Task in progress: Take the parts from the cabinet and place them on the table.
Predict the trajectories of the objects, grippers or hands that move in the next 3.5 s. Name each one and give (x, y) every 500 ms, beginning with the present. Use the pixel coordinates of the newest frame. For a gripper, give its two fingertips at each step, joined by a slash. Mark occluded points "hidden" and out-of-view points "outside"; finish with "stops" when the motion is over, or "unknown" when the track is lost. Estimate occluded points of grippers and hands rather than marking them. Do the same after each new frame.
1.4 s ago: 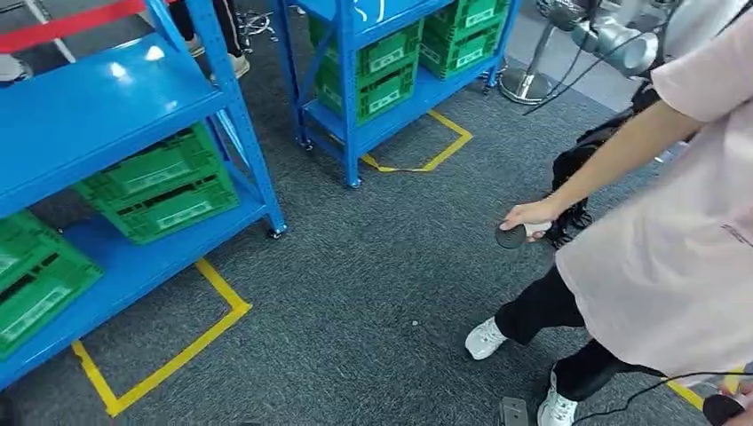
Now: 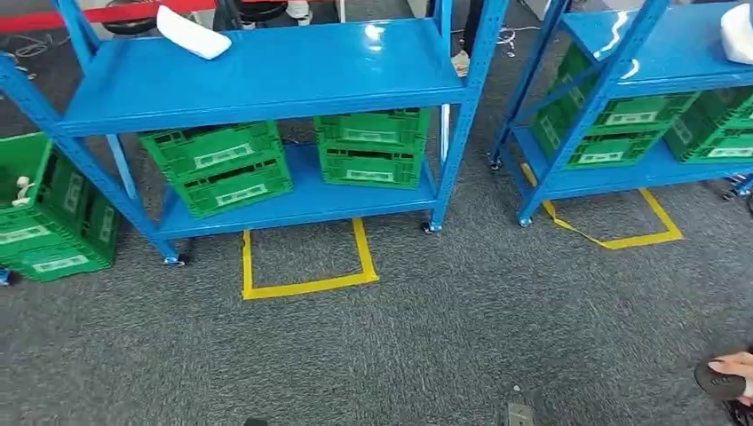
right gripper: (520, 406)/(513, 421) (514, 398)/(508, 415) (520, 406)/(513, 421) (518, 406)/(511, 422) (513, 408)/(506, 422) (512, 407)/(505, 421) (508, 405)/(500, 420) (502, 402)/(493, 418)

